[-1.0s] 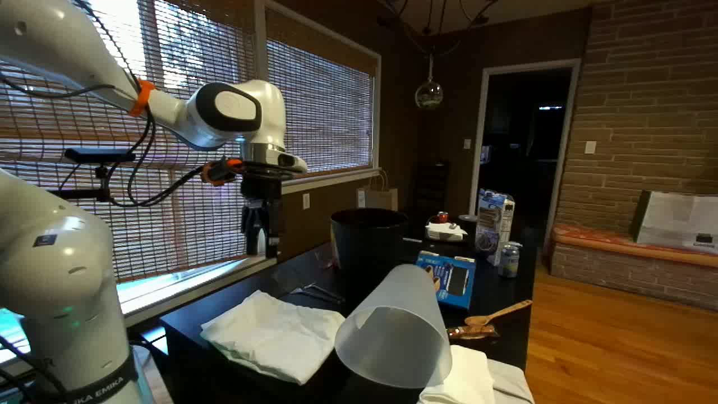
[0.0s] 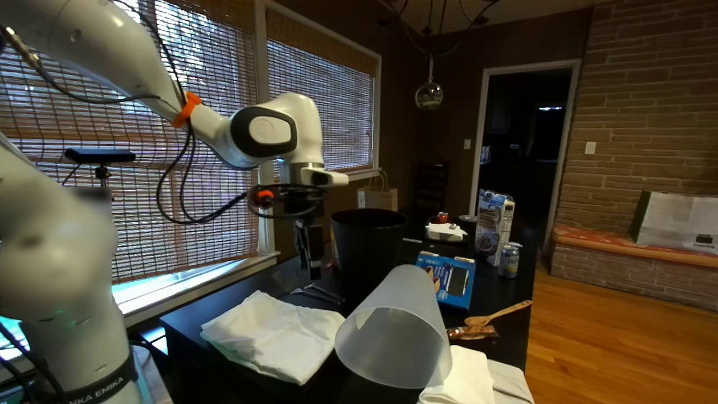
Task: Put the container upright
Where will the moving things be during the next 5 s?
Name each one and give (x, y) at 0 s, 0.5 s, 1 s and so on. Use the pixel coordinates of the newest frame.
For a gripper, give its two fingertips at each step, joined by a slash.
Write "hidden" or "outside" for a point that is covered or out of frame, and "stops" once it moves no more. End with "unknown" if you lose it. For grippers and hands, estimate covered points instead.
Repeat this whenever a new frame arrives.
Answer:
translucent plastic container: (396, 327) (396, 327) (396, 327) (396, 327) (396, 327) (396, 327) (392, 327) (388, 322) (394, 313) (408, 296) (420, 287)
gripper: (315, 277)/(306, 268) (373, 309)/(371, 288) (384, 320)/(385, 296) (380, 321)/(385, 291) (377, 327)/(389, 293) (381, 322)/(396, 290) (392, 311)/(400, 296) (400, 297)/(403, 291) (402, 283)/(404, 278) (403, 261)/(402, 256) (411, 248)/(408, 244)

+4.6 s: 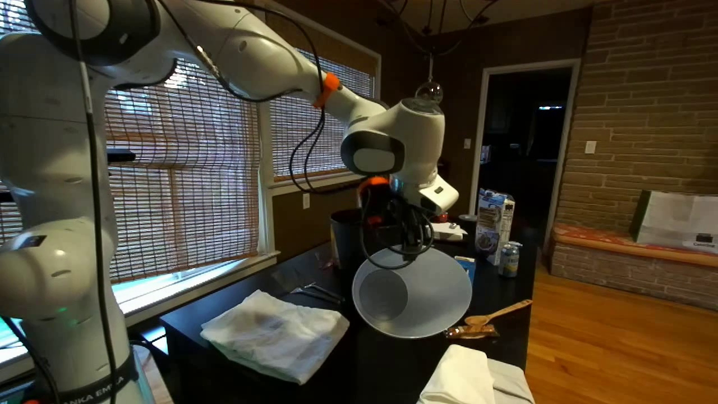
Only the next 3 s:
translucent plastic container: (411, 292) (422, 286) (431, 281) (421, 281) (412, 281) (408, 284) (407, 287)
gripper: (404, 258)/(403, 253) (412, 246)/(409, 243) (408, 245)/(404, 243) (393, 250)/(387, 250) (377, 247)/(371, 248) (382, 242)/(369, 245) (396, 220)/(368, 226)

